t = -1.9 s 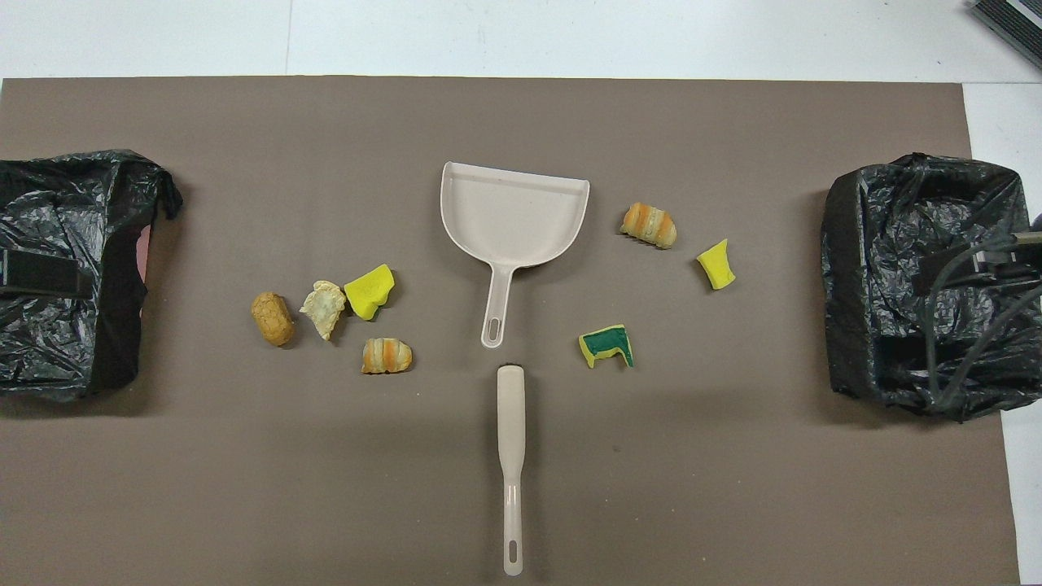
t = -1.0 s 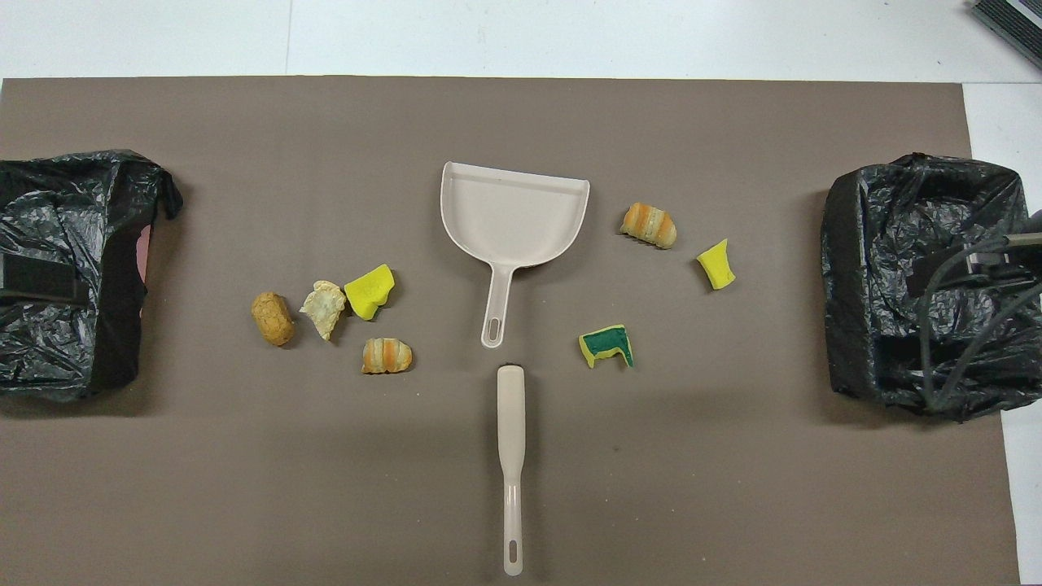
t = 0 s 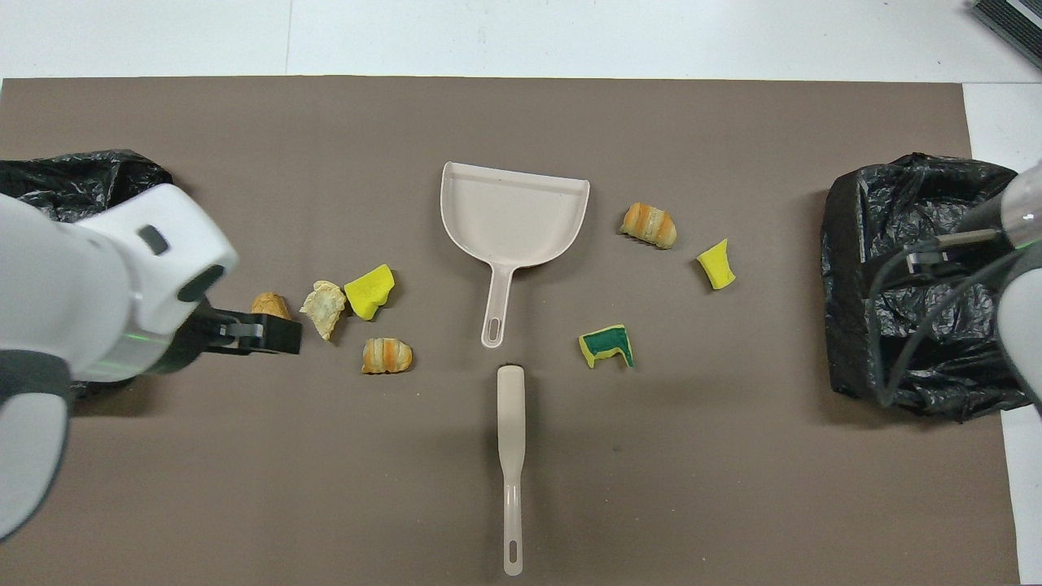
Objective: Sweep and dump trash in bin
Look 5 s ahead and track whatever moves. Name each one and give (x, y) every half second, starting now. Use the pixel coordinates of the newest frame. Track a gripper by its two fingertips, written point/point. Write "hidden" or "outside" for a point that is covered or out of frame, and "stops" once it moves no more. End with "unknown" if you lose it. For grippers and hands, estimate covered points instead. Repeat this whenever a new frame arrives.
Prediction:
beige dustpan: (513, 225) (513, 225) (513, 225) (513, 225) (513, 225) (513, 225) (513, 225) (522, 209) (538, 174) (539, 209) (528, 274)
beige hand brush: (511, 461) (511, 461) (511, 461) (511, 461) (511, 461) (514, 461) (492, 461) (399, 445) (248, 374) (200, 340) (245, 352)
robot's left gripper: (276, 336)/(186, 334) (441, 432)/(364, 422) (526, 490)/(459, 477) (536, 505)/(474, 491) (547, 511)/(487, 498) (534, 506)/(499, 498) (492, 511)/(475, 507) (406, 498)/(386, 496) (262, 423)/(242, 427) (216, 388)/(197, 393) (260, 398)/(243, 402)
robot's right gripper: (957, 281)/(872, 288) (796, 245)/(725, 256) (674, 240)/(608, 247) (598, 256)/(535, 250) (546, 283)/(486, 268) (514, 301)/(473, 291) (515, 311)/(479, 303) (520, 298)/(500, 294) (582, 262)/(560, 265) (630, 274)/(615, 289) (637, 291)/(631, 311)

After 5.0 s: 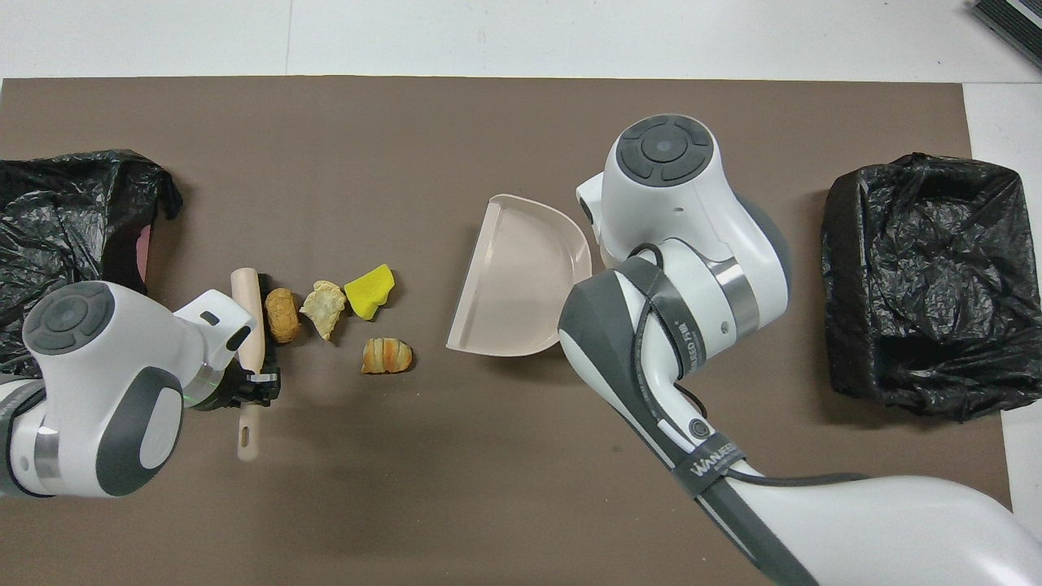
beige dustpan: (527, 280) (529, 335) (521, 335) (515, 334) (515, 334) (515, 334) (515, 334) (512, 331) (506, 305) (512, 288) (514, 286)
beige hand brush: (249, 353) (301, 344) (371, 356) (428, 368) (372, 337) (341, 295) (382, 332) (424, 367) (417, 355) (377, 359) (362, 380)
brown nugget: (282, 314) (332, 309) (402, 319) (471, 345) (471, 344) (471, 343) (471, 343) (484, 357) (482, 342) (487, 325) (488, 322)
pale bread chunk: (324, 308) (363, 300) (428, 296) (472, 291) (471, 293) (471, 293) (480, 296) (507, 309) (510, 290) (516, 272) (519, 270)
large yellow sponge piece: (370, 290) (403, 279) (438, 259) (436, 267) (426, 278) (425, 280) (437, 286) (463, 312) (462, 298) (469, 278) (472, 276)
striped bread roll: (386, 355) (386, 355) (410, 367) (449, 377) (438, 368) (436, 366) (436, 366) (457, 374) (451, 352) (435, 332) (434, 328)
robot's left gripper: (264, 398)/(246, 401) (312, 388)/(294, 390) (383, 400)/(366, 401) (443, 414)/(426, 414) (386, 388)/(369, 390) (335, 346)/(318, 344) (381, 374)/(365, 371) (442, 422)/(426, 423) (436, 399)/(420, 403) (394, 406)/(377, 411) (380, 426)/(363, 432)
robot's right gripper: (636, 294)/(630, 313) (614, 318)/(614, 338) (601, 315)/(601, 335) (596, 313)/(596, 332) (595, 313)/(595, 333) (595, 313)/(595, 333) (595, 313)/(595, 333) (595, 312)/(595, 332) (587, 294)/(587, 313) (597, 281)/(596, 301) (600, 279)/(598, 299)

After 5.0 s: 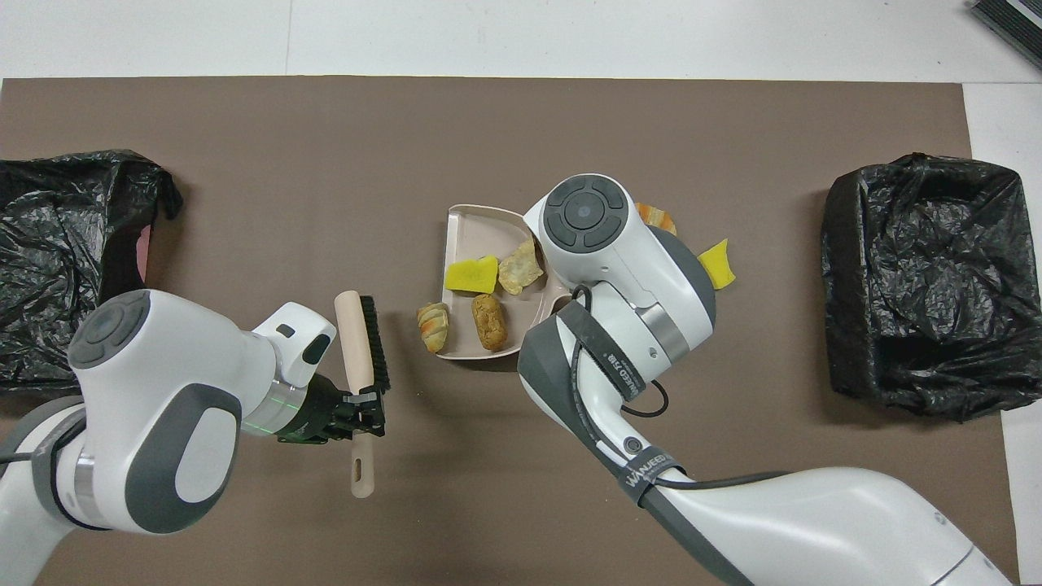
beige dustpan: (515, 285) (513, 301) (514, 309) (519, 312) (558, 288) (666, 252) (834, 246) (961, 240) (1008, 239) (1024, 237) (1037, 231)
beige hand brush: (360, 379) (398, 388) (425, 386) (409, 370) (381, 374) (442, 440) (466, 456) (476, 458) stops
brown nugget: (488, 321) (488, 335) (494, 345) (501, 348) (544, 326) (655, 299) (825, 292) (952, 285) (984, 287) (940, 304) (930, 304)
pale bread chunk: (519, 269) (518, 283) (519, 293) (526, 295) (566, 269) (678, 234) (844, 225) (970, 218) (1009, 223) (983, 222) (953, 237)
large yellow sponge piece: (472, 275) (471, 290) (473, 298) (477, 299) (516, 274) (621, 241) (785, 235) (908, 231) (944, 234) (921, 231) (922, 226)
striped bread roll: (433, 327) (440, 342) (462, 345) (467, 348) (506, 327) (613, 301) (782, 296) (906, 290) (940, 285) (907, 274) (894, 270)
robot's left gripper: (379, 425)/(362, 431) (410, 433)/(394, 437) (438, 435)/(422, 437) (424, 415)/(407, 418) (395, 423)/(376, 425) (461, 488)/(442, 491) (486, 499)/(468, 502) (494, 499)/(476, 501) (497, 489)/(463, 495) (464, 404)/(404, 421) (355, 318)/(290, 334)
robot's right gripper: (600, 279)/(598, 299) (595, 292)/(593, 311) (599, 301)/(598, 320) (604, 303)/(603, 322) (655, 277)/(654, 297) (784, 238)/(786, 261) (952, 228)/(958, 251) outside outside outside outside

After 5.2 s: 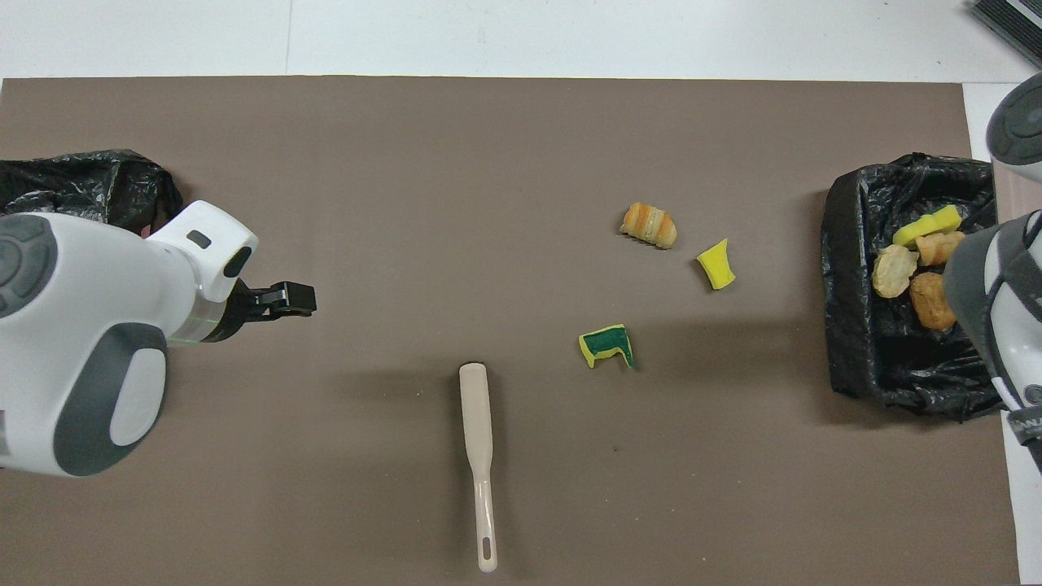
beige dustpan: (1040, 228) (1015, 224) (897, 218) (747, 196) (624, 173) (569, 173) (525, 201) (511, 203) stops
robot's left gripper: (303, 306)/(234, 321) (215, 293)/(131, 298) (142, 275)/(49, 280) (136, 287)/(42, 290) (113, 287)/(13, 290) (113, 287)/(14, 290) (113, 271)/(14, 274) (152, 219)/(62, 220) (263, 170)/(184, 169) (417, 186)/(347, 189) (512, 232)/(450, 227)
robot's right gripper: outside outside outside (856, 212)/(849, 233) (707, 240)/(691, 254) (598, 265)/(577, 267) (529, 285)/(510, 284) (529, 270)/(479, 266) (553, 296)/(489, 295) (549, 377)/(482, 380) (518, 461)/(455, 468)

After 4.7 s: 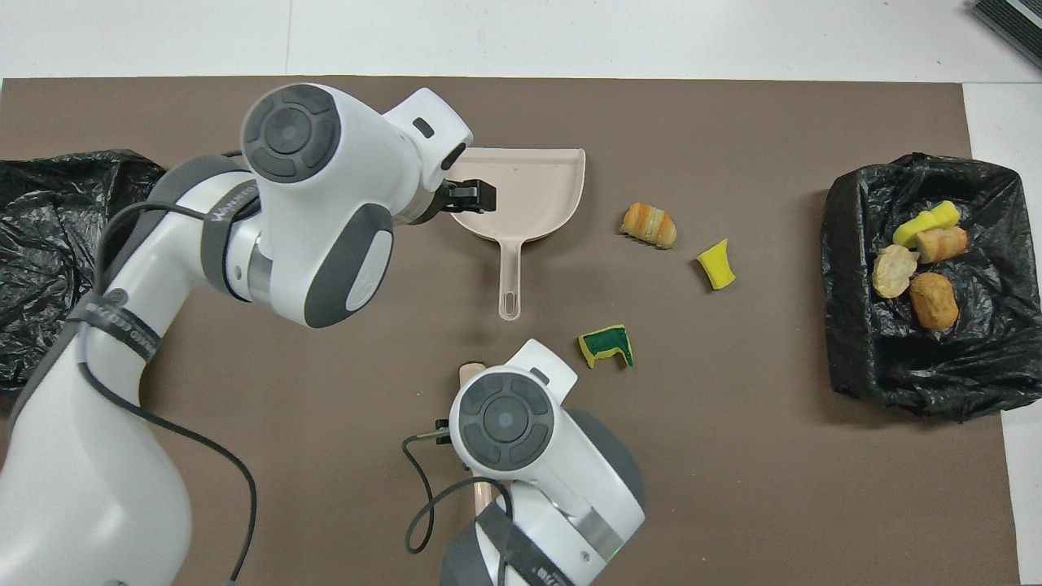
beige dustpan: (511, 203) (511, 203) (511, 203) (506, 201) (479, 186) (458, 201) (454, 273) (451, 332) stops
beige hand brush: (479, 457) (480, 457) (482, 457) (496, 452) (561, 430) (640, 391) (750, 314) (784, 287) (693, 288) (604, 301) (538, 338)
striped croissant piece: (648, 225) (648, 225) (648, 225) (648, 225) (648, 225) (648, 225) (648, 225) (646, 225) (599, 238) (539, 261) (467, 335)
small yellow sponge piece: (716, 264) (716, 264) (716, 264) (716, 264) (716, 264) (716, 264) (716, 264) (714, 264) (647, 275) (573, 296) (505, 339)
robot's left gripper: (478, 204)/(413, 204) (537, 270)/(478, 260) (530, 278)/(481, 270) (514, 277)/(494, 274) (468, 245)/(449, 239) (383, 257)/(370, 241) (358, 304)/(353, 284) (355, 359)/(352, 338) (355, 373)/(351, 352) (356, 376)/(352, 355) (366, 384)/(359, 365)
robot's right gripper: (531, 422)/(466, 429) (516, 484)/(461, 491) (497, 495)/(480, 497) (500, 495)/(484, 496) (551, 490)/(533, 487) (643, 432)/(625, 429) (772, 345)/(754, 347) (800, 316)/(783, 320) (714, 288)/(700, 294) (631, 323)/(618, 331) (551, 376)/(537, 384)

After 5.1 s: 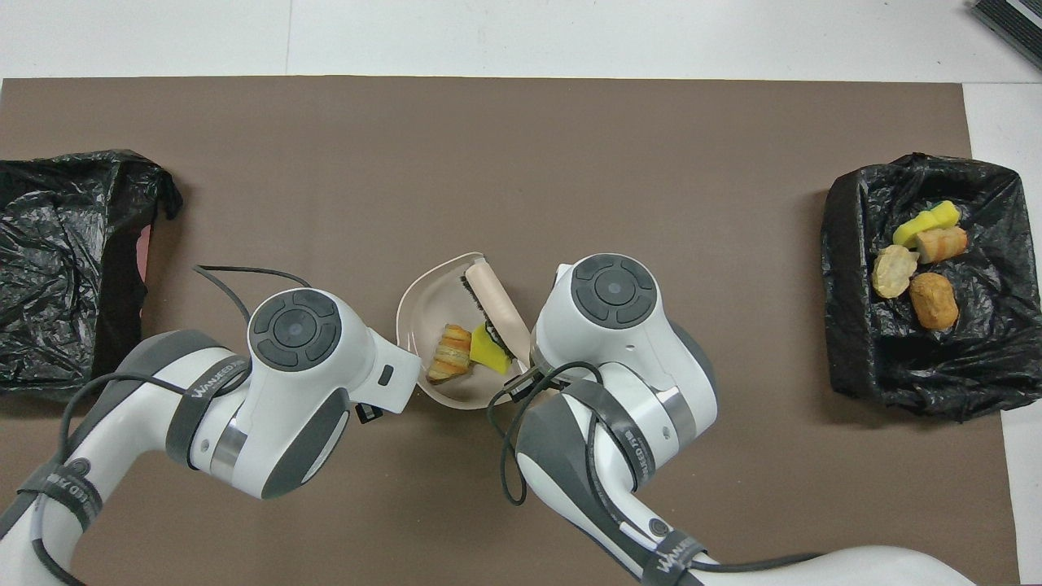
beige dustpan: (454, 337) (457, 342) (458, 343) (458, 343) (458, 343) (458, 339) (458, 322) (401, 278) (247, 215) (81, 174) (0, 195)
beige hand brush: (524, 347) (617, 323) (684, 346) (661, 354) (574, 374) (533, 391) (581, 391) (607, 391) (566, 422) (496, 464) (487, 467)
striped croissant piece: (451, 353) (453, 356) (454, 358) (454, 358) (453, 356) (440, 348) (440, 333) (388, 293) (239, 236) (68, 203) hidden
small yellow sponge piece: (490, 348) (572, 306) (622, 306) (616, 310) (531, 327) (481, 341) (501, 333) (450, 280) (299, 203) (123, 152) (0, 182)
green and yellow sponge piece: hidden (606, 343) (605, 343) (599, 344) (533, 367) (471, 381) (475, 361) (429, 316) (288, 252) (123, 204) (0, 221)
robot's left gripper: (367, 385)/(359, 366) (366, 383)/(360, 363) (367, 383)/(361, 363) (367, 383)/(361, 363) (368, 382)/(363, 362) (369, 381)/(362, 361) (374, 374)/(365, 355) (330, 344)/(317, 327) (172, 300)/(152, 286) (16, 291)/outside outside
robot's right gripper: (550, 376)/(536, 385) (642, 363)/(626, 369) (708, 385)/(692, 388) (679, 388)/(663, 391) (587, 411)/(571, 415) (542, 430)/(526, 434) (603, 430)/(587, 434) (636, 432)/(618, 435) (574, 471)/(555, 473) (507, 506)/(490, 507) (498, 507)/(481, 508)

